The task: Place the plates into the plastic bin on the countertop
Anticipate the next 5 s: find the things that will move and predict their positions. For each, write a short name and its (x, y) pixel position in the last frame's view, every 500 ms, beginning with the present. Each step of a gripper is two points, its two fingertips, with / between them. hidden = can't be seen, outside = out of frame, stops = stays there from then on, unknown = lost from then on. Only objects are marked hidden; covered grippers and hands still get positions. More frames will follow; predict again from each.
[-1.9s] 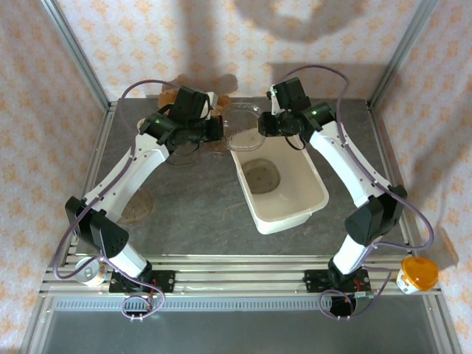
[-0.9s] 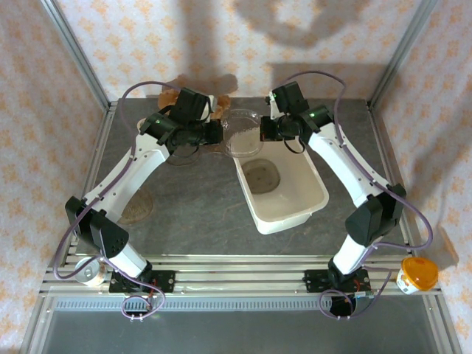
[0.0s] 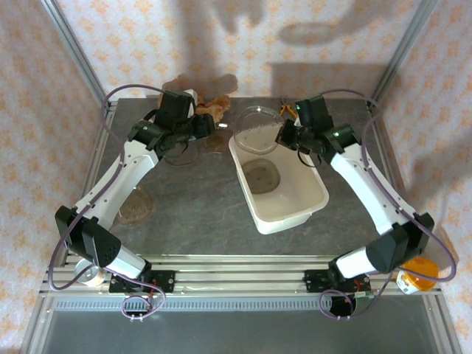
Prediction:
clear glass plate: (258, 131) (270, 143) (268, 151) (263, 158) (261, 167) (261, 174) stops
robot's left gripper: (197, 126)/(210, 123) (193, 127)/(205, 123) (189, 134)/(201, 130) (183, 142)/(195, 138) (181, 145)/(192, 140) (179, 147)/(191, 143) (179, 147)/(191, 143) (182, 150)/(193, 144) (174, 156)/(187, 146) (174, 166)/(186, 156) (172, 171)/(181, 159)
robot's right gripper: (280, 137)/(280, 137) (292, 158)/(292, 158) (280, 166)/(280, 166) (277, 172)/(277, 172) (274, 180)/(275, 180) (273, 186)/(273, 186) (271, 173)/(280, 188) (271, 149)/(287, 164) (265, 126)/(286, 134) (265, 130)/(285, 136) (262, 133)/(281, 139)

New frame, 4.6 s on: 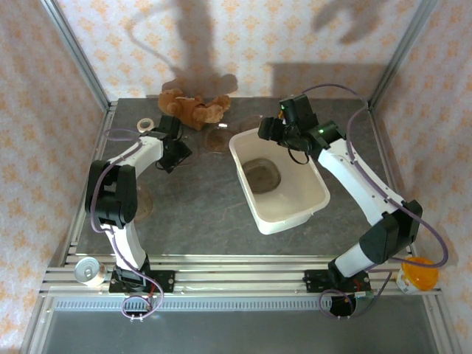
clear glass plate: (181, 150) (181, 150) (181, 150) (187, 150) (185, 152) (199, 138) (216, 119) (235, 107) (247, 113) (249, 115) (252, 121)
robot's left gripper: (173, 166)/(185, 156) (173, 171)/(181, 158) (175, 171)/(179, 163) (177, 164)/(177, 163) (172, 165)/(172, 165) (168, 161)/(168, 161) (179, 127)/(179, 127) (214, 110)/(214, 110) (224, 113)/(224, 113) (226, 114)/(226, 114) (220, 100)/(232, 100)
robot's right gripper: (264, 130)/(285, 136) (261, 134)/(281, 139) (261, 134)/(281, 139) (262, 134)/(282, 140) (264, 137)/(283, 142) (265, 135)/(284, 139) (268, 120)/(288, 123) (263, 112)/(281, 112) (269, 113)/(276, 114) (271, 116)/(271, 116) (276, 123)/(276, 123)

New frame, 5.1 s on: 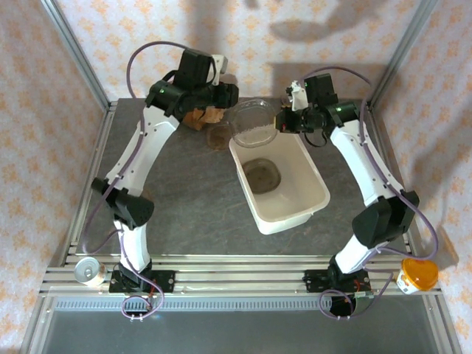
clear glass plate: (253, 123) (259, 140) (260, 143) (260, 144) (264, 148) (272, 159) (280, 179) (277, 196) (276, 200) (276, 202) (275, 204)
robot's left gripper: (222, 94)/(234, 95) (234, 112)/(244, 118) (240, 121)/(250, 126) (246, 124)/(250, 127) (251, 130)/(251, 130) (256, 144)/(256, 144) (271, 163)/(271, 163) (270, 180)/(270, 180) (269, 184)/(269, 184) (271, 189)/(271, 189) (270, 191)/(270, 191)
robot's right gripper: (276, 124)/(276, 124) (281, 136)/(282, 136) (282, 140)/(282, 140) (282, 139)/(283, 139) (284, 140)/(287, 140) (298, 133)/(317, 133) (320, 125)/(341, 129) (325, 126)/(347, 131) stops

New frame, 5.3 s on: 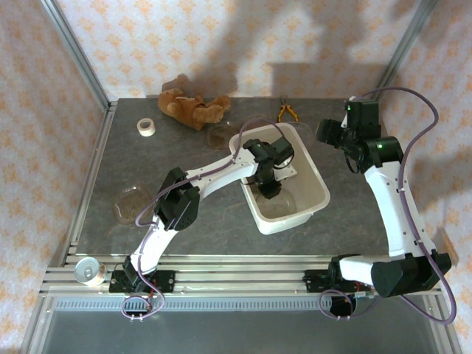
amber glass plate: (223, 136) (223, 136) (223, 136) (223, 136) (223, 136) (223, 136) (223, 136) (220, 137) (214, 139) (208, 141) (204, 131)
robot's left gripper: (268, 189)/(271, 194) (268, 181)/(274, 191) (260, 153)/(271, 163) (197, 141)/(212, 138) (190, 154)/(202, 147) (200, 145)/(212, 139) (203, 143)/(210, 139) (207, 142)/(207, 142) (204, 146)/(204, 146) (194, 155)/(194, 155) (182, 137)/(182, 137)
robot's right gripper: (325, 129)/(347, 135) (325, 129)/(346, 134) (323, 127)/(344, 132) (315, 125)/(335, 130) (314, 125)/(334, 130) (319, 128)/(340, 134) (320, 129)/(341, 134) (322, 130)/(343, 136) (320, 132)/(341, 138) (317, 131)/(337, 136) (303, 128)/(320, 133)

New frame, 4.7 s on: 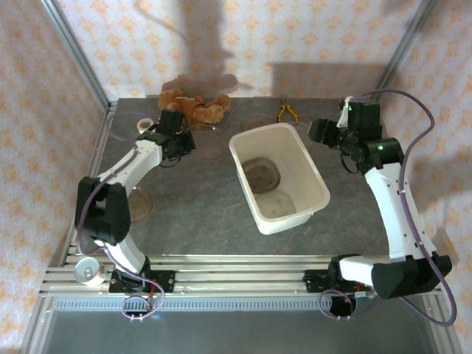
amber glass plate: (206, 142) (203, 124) (238, 110) (251, 112) (253, 115) (255, 118) (259, 119) (261, 119) (263, 123) (266, 132) (270, 155)
robot's left gripper: (188, 147)/(188, 147) (183, 129)/(183, 129) (213, 112)/(213, 112) (226, 113)/(226, 113) (229, 115)/(229, 115) (232, 106)/(237, 107) (236, 112)/(242, 113) (238, 114)/(243, 116) (242, 115)/(242, 115) (245, 118)/(245, 118) (257, 150)/(257, 150)
robot's right gripper: (315, 129)/(334, 135) (291, 123)/(307, 127) (271, 116)/(283, 118) (269, 117)/(277, 118) (273, 120)/(273, 120) (275, 124)/(276, 124) (280, 124)/(280, 124) (282, 125)/(282, 125) (282, 126)/(284, 126) (293, 125)/(308, 129) (328, 122)/(349, 129)

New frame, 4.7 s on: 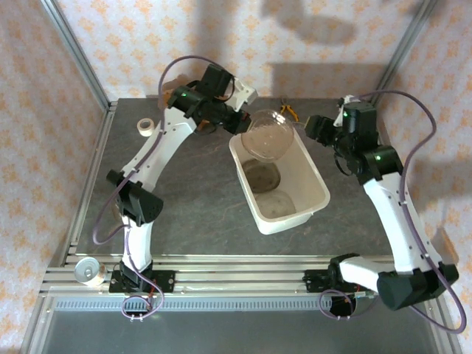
amber glass plate: (267, 136) (273, 168) (279, 189) (276, 195) (274, 200) (273, 203) (272, 205) stops
robot's left gripper: (249, 126)/(249, 126) (258, 155)/(258, 155) (269, 174)/(269, 174) (266, 179)/(266, 179) (266, 188)/(266, 188) (266, 190)/(266, 190) (263, 193)/(264, 193) (260, 189)/(263, 195) (262, 181)/(266, 190) (248, 143)/(257, 150) (163, 152)/(175, 148)
robot's right gripper: (312, 123)/(329, 129) (329, 124)/(349, 132) (326, 124)/(347, 132) (327, 124)/(348, 132) (327, 126)/(348, 134) (328, 128)/(348, 136) (328, 129)/(347, 137) (327, 129)/(347, 137) (326, 129)/(346, 137) (319, 127)/(339, 135) (307, 125)/(325, 132)

